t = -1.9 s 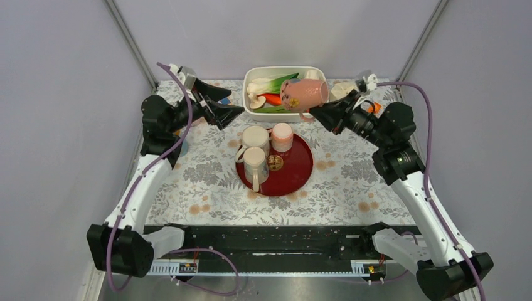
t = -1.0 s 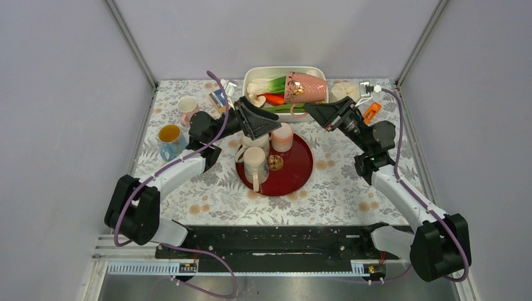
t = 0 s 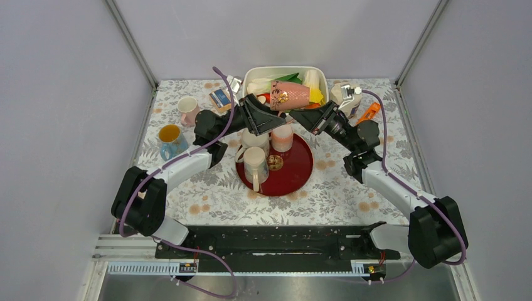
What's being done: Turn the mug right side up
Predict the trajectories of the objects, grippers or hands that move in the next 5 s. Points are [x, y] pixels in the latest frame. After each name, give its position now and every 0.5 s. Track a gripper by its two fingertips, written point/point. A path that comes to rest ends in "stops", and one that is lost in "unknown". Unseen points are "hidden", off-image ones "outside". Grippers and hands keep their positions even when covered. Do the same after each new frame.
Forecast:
pink flowered mug: [289, 96] [288, 98] [286, 99] [284, 102] [254, 98] [218, 113] [208, 127] [208, 131] stops
robot's left gripper: [286, 115]/[286, 119] [287, 116]/[286, 119] [286, 118]/[286, 119] [273, 112]/[274, 113] [255, 109]/[256, 111] [208, 117]/[212, 119] [201, 136]/[204, 137] [203, 139]/[206, 140] [200, 134]/[203, 135] [203, 137]/[206, 138] [199, 138]/[210, 141]
robot's right gripper: [290, 111]/[291, 111] [288, 112]/[289, 112] [288, 115]/[288, 114] [285, 138]/[291, 123] [293, 152]/[304, 130] [304, 151]/[320, 129] [306, 154]/[322, 134] stops

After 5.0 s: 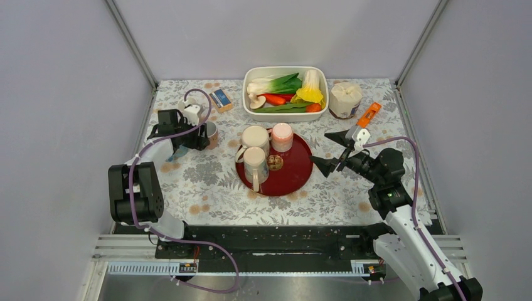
robot's left gripper: [199, 139]/[210, 142] [194, 136]/[213, 142] [203, 125]/[223, 138] [237, 157]/[251, 175] [241, 161]/[257, 177] [243, 159]/[259, 175] [248, 147]/[264, 165] [265, 148]/[273, 172] [266, 154]/[269, 178] [262, 155]/[263, 178] [251, 149]/[256, 170]
robot's right gripper: [309, 155]/[325, 134] [308, 156]/[323, 134] [306, 151]/[322, 133] [310, 148]/[327, 131] [312, 149]/[329, 132] [312, 150]/[329, 133] [313, 150]/[330, 133] [316, 147]/[335, 130] [318, 146]/[337, 129] stops

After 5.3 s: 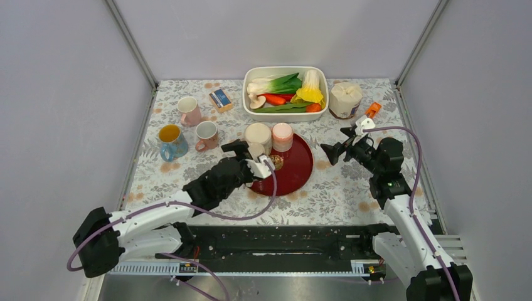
tall cream mug with blue pattern: [257, 163] [256, 163] [257, 164] [257, 165] [257, 163] [258, 162] [259, 162] [261, 162] [265, 144] [271, 106] [267, 90]
robot's left gripper: [240, 140]/[252, 161] [242, 151]/[259, 172] [243, 167]/[261, 181] [244, 166]/[258, 175] [245, 166]/[251, 171] [245, 167]/[252, 173] [247, 166]/[252, 171] [249, 166]/[252, 169] [257, 148]/[260, 151] [260, 107]/[263, 108] [260, 103]/[261, 103]
robot's right gripper: [321, 144]/[341, 129] [322, 143]/[342, 129] [324, 143]/[344, 129] [323, 144]/[342, 129] [323, 144]/[342, 129] [324, 143]/[343, 129] [324, 143]/[343, 129] [324, 143]/[343, 129] [324, 140]/[344, 126] [323, 119]/[334, 105] [299, 126]/[302, 114]

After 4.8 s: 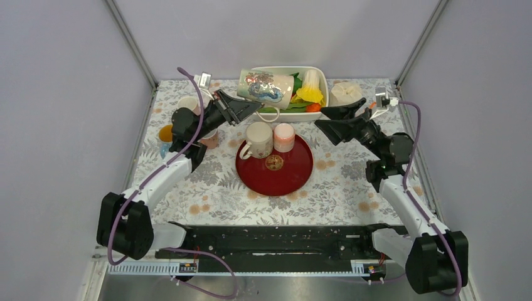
tall cream mug with blue pattern: [266, 90] [269, 91] [273, 91] [272, 91] [276, 89] [297, 86] [319, 102] [339, 126] [345, 126] [347, 125] [348, 123]
robot's left gripper: [260, 102]/[261, 102] [261, 102]/[261, 102] [271, 107]/[271, 108] [271, 106]/[270, 107] [274, 110]/[274, 115] [274, 115]/[276, 125] [252, 108]/[262, 119] [225, 126]/[241, 141] [220, 145]/[236, 161] stops
robot's right gripper: [316, 120]/[321, 108] [283, 124]/[287, 115] [272, 116]/[274, 110] [274, 112]/[275, 111] [281, 110]/[282, 108] [301, 101]/[303, 99] [326, 118]/[331, 115] [343, 143]/[348, 140] [350, 142]/[355, 140] [347, 136]/[351, 134] [350, 128]/[354, 126]

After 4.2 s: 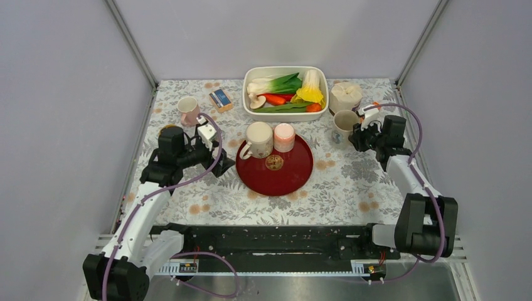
cream floral mug with green interior: [258, 141] [258, 141] [258, 141] [258, 141] [258, 141] [258, 141] [258, 141] [258, 141] [261, 125] [266, 92] [265, 80]
robot's left gripper: [220, 144]/[235, 161] [220, 146]/[235, 163] [220, 144]/[235, 161] [220, 144]/[235, 161] [221, 130]/[236, 145] [237, 134]/[251, 151] [241, 138]/[251, 150] [247, 146]/[249, 149] [245, 140]/[247, 142] [252, 102]/[255, 104] [256, 96]/[257, 95]
robot's right gripper: [349, 138]/[353, 136] [348, 131]/[352, 129] [352, 129]/[356, 127] [352, 127]/[368, 119] [362, 114]/[388, 100] [354, 128]/[379, 117] [346, 137]/[367, 131] [348, 143]/[370, 138] [337, 153]/[357, 141] [318, 151]/[334, 138] [301, 132]/[312, 123]

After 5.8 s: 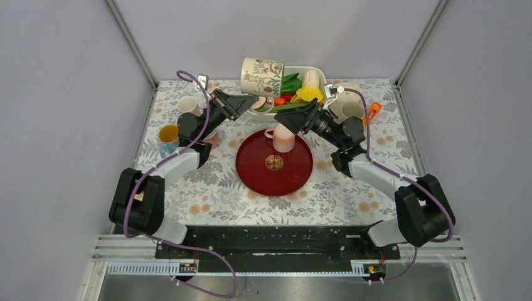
cream floral mug with green interior: [262, 78] [274, 86] [279, 87] [280, 88] [285, 88] [302, 82] [320, 97] [336, 130] [350, 148] [369, 153] [372, 150]
robot's left gripper: [257, 96]/[257, 96] [269, 103]/[269, 103] [274, 105]/[274, 106] [277, 107]/[277, 108] [284, 114]/[284, 120] [283, 121]/[287, 126] [274, 112]/[283, 116] [232, 99]/[247, 107] [223, 125]/[240, 136] [223, 127]/[240, 139] [225, 128]/[240, 140]
robot's right gripper: [275, 115]/[279, 110] [275, 111]/[278, 108] [275, 111]/[277, 109] [280, 110]/[281, 109] [289, 107]/[291, 106] [307, 97]/[309, 95] [326, 114]/[330, 111] [342, 151]/[346, 149] [355, 163]/[359, 161] [374, 168]/[378, 166] [378, 164]/[382, 162]

